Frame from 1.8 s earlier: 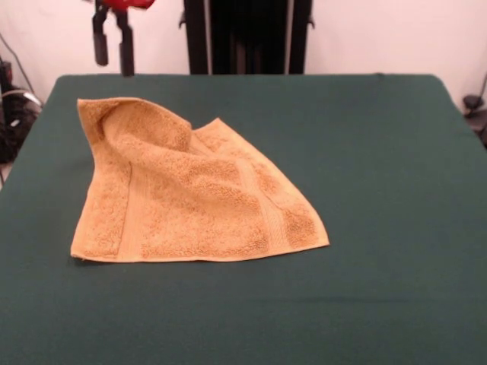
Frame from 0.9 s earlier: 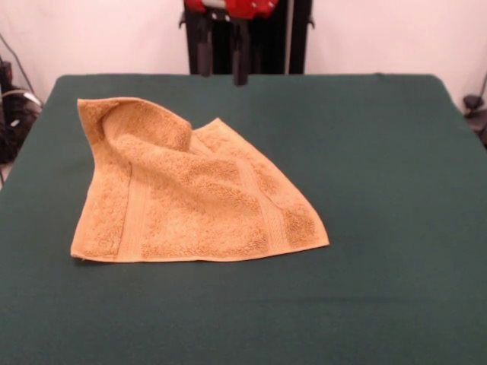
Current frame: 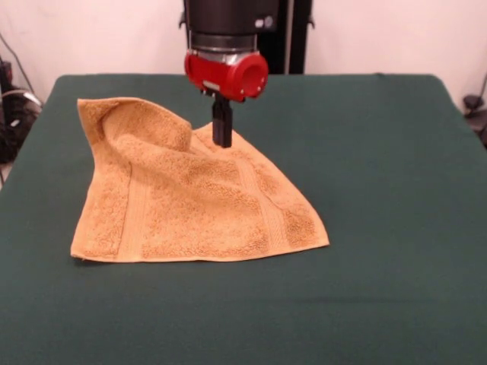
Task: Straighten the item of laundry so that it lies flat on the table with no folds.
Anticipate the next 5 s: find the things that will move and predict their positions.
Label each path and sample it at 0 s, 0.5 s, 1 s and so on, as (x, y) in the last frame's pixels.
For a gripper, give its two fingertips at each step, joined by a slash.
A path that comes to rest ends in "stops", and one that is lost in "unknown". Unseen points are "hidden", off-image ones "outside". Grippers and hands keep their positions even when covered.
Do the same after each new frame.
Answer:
gripper: (220, 146)/(220, 146) (213, 159)/(213, 159) (190, 150)/(190, 150) (195, 126)/(195, 126) (206, 123)/(206, 123) (207, 129)/(207, 129) (217, 139)/(217, 139) (227, 144)/(227, 144) stops

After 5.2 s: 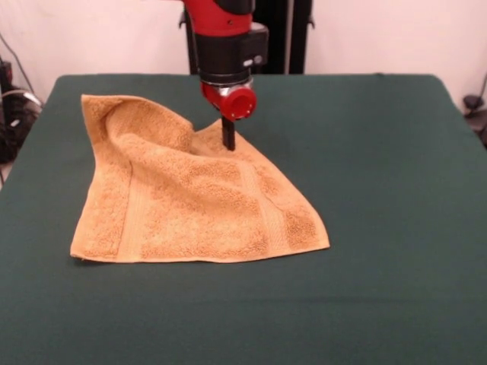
orange towel: (183, 193) (184, 193) (182, 196) (185, 201) (198, 204) (219, 209) (237, 215) (254, 224) (266, 227) (275, 227) (275, 227)
gripper: (228, 147)/(228, 147) (236, 153)/(236, 153) (250, 164)/(250, 164) (276, 177)/(276, 177) (300, 190)/(300, 190) (326, 201)/(326, 201) (353, 206)/(353, 206) (380, 206)/(380, 206) (391, 207)/(391, 207) (404, 207)/(404, 207) (408, 212)/(403, 207)

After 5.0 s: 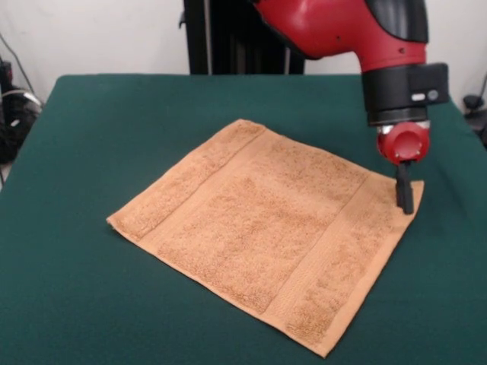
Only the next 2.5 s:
gripper: (408, 212)/(403, 207) (406, 210)/(402, 204) (401, 161)/(400, 152) (440, 70)/(433, 62) outside outside

